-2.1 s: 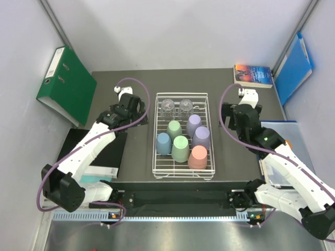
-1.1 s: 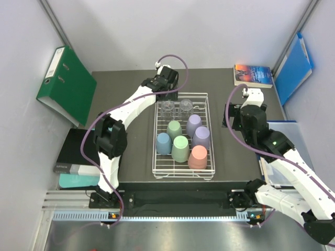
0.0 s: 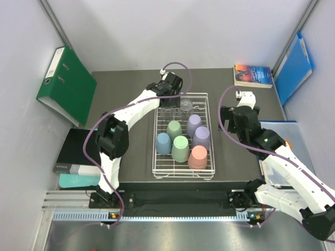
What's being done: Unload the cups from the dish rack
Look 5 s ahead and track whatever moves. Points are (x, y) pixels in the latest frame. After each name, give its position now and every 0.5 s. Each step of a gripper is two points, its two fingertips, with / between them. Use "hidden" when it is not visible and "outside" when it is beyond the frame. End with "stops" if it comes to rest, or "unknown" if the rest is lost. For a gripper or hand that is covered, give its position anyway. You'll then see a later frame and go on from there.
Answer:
clear glass tumbler: (167, 109) (168, 104) (174, 93) (189, 98) (192, 98) (197, 99) (230, 89) (247, 103) (246, 108) (244, 112) (244, 111)
robot's left gripper: (161, 106)/(175, 106) (160, 103)/(172, 104) (162, 88)/(174, 85) (182, 97)/(186, 91) (187, 95)/(189, 90) (193, 98)/(194, 93) (168, 103)/(179, 93) (148, 118)/(164, 109) (146, 123)/(162, 115) (146, 122)/(162, 115) (153, 99)/(171, 95)
robot's right gripper: (221, 119)/(243, 119) (221, 119)/(242, 119) (215, 106)/(235, 107) (210, 92)/(218, 94) (200, 94)/(207, 96) (197, 94)/(198, 95) (234, 77)/(236, 77) (244, 98)/(245, 98) (241, 106)/(242, 106) (234, 107)/(242, 110) (228, 71)/(246, 80)

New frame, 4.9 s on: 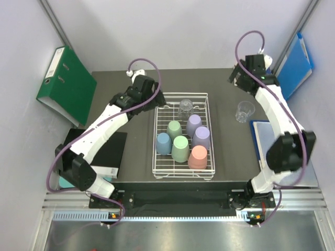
clear glass tumbler: (186, 109) (186, 109) (188, 108) (188, 107) (186, 98) (185, 96) (184, 98) (191, 99) (199, 99) (233, 91) (247, 100)
robot's left gripper: (146, 107)/(163, 101) (169, 104)/(186, 104) (178, 102)/(196, 103) (180, 108)/(196, 109) (179, 105)/(193, 105) (171, 92)/(178, 85) (185, 99)/(186, 92) (193, 101)/(193, 94) (189, 97)/(193, 87) (156, 103)/(166, 91) (145, 115)/(159, 105)
robot's right gripper: (231, 81)/(248, 90) (213, 91)/(232, 97) (213, 101)/(233, 105) (212, 104)/(232, 106) (214, 101)/(234, 104) (209, 98)/(225, 101) (193, 97)/(202, 99) (188, 99)/(191, 100) (196, 100)/(197, 100) (238, 70)/(239, 71) (243, 99)/(244, 100)

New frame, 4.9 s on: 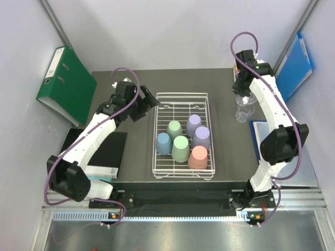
large purple cup: (201, 138) (201, 138) (201, 138) (201, 138) (201, 138) (201, 138) (201, 138) (201, 138) (201, 138) (201, 138) (198, 119)
robot's left gripper: (146, 114)/(159, 103) (145, 119)/(160, 109) (147, 119)/(161, 110) (148, 117)/(162, 108) (166, 106)/(184, 104) (184, 119)/(203, 123) (185, 122)/(205, 126) (150, 106)/(170, 101) (150, 116)/(169, 111) stops
robot's right gripper: (239, 95)/(240, 95) (247, 99)/(248, 100) (242, 102)/(243, 102) (236, 98)/(242, 102) (228, 78)/(242, 85) (217, 108)/(232, 112) (220, 111)/(235, 115) (197, 131)/(213, 130) (196, 132)/(214, 131) (198, 134)/(208, 133) (198, 120)/(211, 119)

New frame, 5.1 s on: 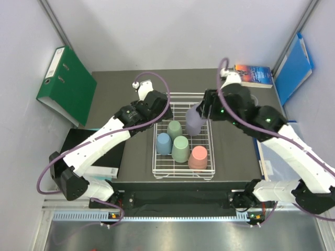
large purple cup: (197, 115) (199, 102) (187, 104) (183, 104) (168, 99) (146, 94) (131, 95) (133, 100) stops
robot's left gripper: (149, 117)/(168, 111) (153, 105)/(162, 94) (174, 99)/(175, 91) (185, 101)/(185, 97) (181, 87)/(182, 86) (144, 69)/(146, 68) (134, 94)/(136, 93) (138, 99)/(140, 98) (135, 102)/(144, 99) (128, 90)/(143, 82) (136, 88)/(151, 79)
robot's right gripper: (199, 109)/(213, 108) (209, 97)/(215, 101) (201, 96)/(201, 99) (192, 101)/(193, 104) (195, 93)/(202, 97) (214, 100)/(231, 106) (217, 106)/(235, 111) (214, 108)/(233, 112) (213, 107)/(231, 111) (204, 109)/(222, 111) (187, 121)/(205, 119)

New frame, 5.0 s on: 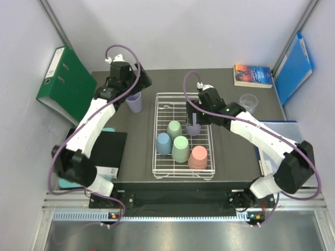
small purple cup: (194, 125) (191, 124) (189, 111) (194, 100) (186, 101) (175, 100) (171, 87) hidden (134, 97) stops
robot's left gripper: (136, 89)/(151, 80) (126, 95)/(142, 87) (125, 100)/(141, 91) (154, 103)/(158, 94) (169, 96)/(167, 89) (180, 97)/(180, 97) (170, 74)/(171, 73) (142, 79)/(144, 79) (135, 91)/(138, 91) (129, 92)/(146, 90) (129, 78)/(148, 72)
robot's right gripper: (187, 121)/(205, 120) (189, 120)/(197, 119) (188, 107)/(200, 106) (198, 101)/(202, 104) (192, 98)/(194, 101) (183, 98)/(184, 101) (193, 87)/(205, 93) (207, 103)/(225, 107) (207, 106)/(225, 109) (206, 106)/(224, 110) (200, 110)/(218, 109)

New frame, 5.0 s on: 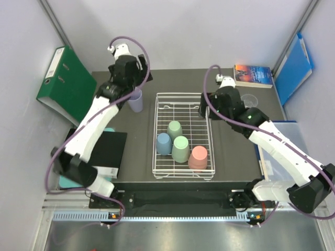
large green cup: (181, 149) (181, 149) (181, 149) (180, 149) (180, 132) (199, 107) (192, 97) (187, 96) (184, 95) (145, 101) (133, 120)
robot's left gripper: (129, 78)/(148, 72) (144, 104)/(164, 100) (135, 107)/(154, 100) (136, 110)/(154, 103) (136, 110)/(154, 103) (147, 104)/(163, 99) (172, 94)/(176, 88) (180, 92)/(179, 87) (181, 93)/(181, 92) (148, 94)/(149, 93) (139, 116)/(140, 116)
robot's right gripper: (200, 110)/(218, 109) (183, 133)/(202, 126) (174, 149)/(191, 140) (177, 149)/(186, 144) (178, 134)/(190, 129) (206, 105)/(217, 106) (200, 93)/(201, 96) (196, 95)/(197, 97) (193, 96)/(195, 99) (208, 93)/(224, 98) (211, 104)/(230, 107)

